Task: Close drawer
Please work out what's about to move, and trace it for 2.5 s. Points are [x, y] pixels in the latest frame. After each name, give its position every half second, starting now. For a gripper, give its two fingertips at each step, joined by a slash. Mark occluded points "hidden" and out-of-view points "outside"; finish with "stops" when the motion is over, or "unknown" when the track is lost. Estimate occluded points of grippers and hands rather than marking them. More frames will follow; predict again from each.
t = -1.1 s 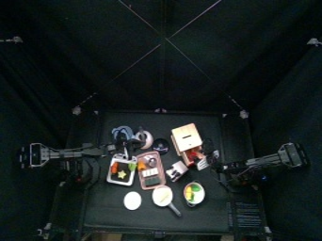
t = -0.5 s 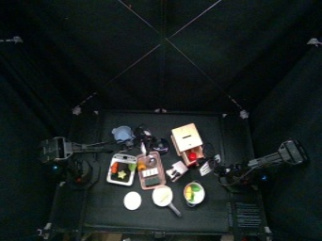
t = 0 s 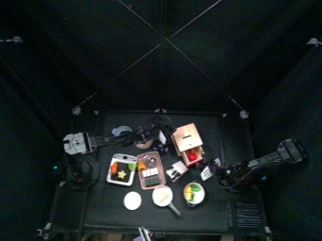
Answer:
wooden drawer with red front: [192, 156] [192, 156] [192, 156] [191, 153] [189, 148] [187, 144]
robot's right gripper: [196, 168]/[197, 167] [197, 168]/[198, 167] [195, 164]/[195, 164] [194, 158]/[194, 157] [195, 152]/[196, 152] [191, 148]/[191, 148]

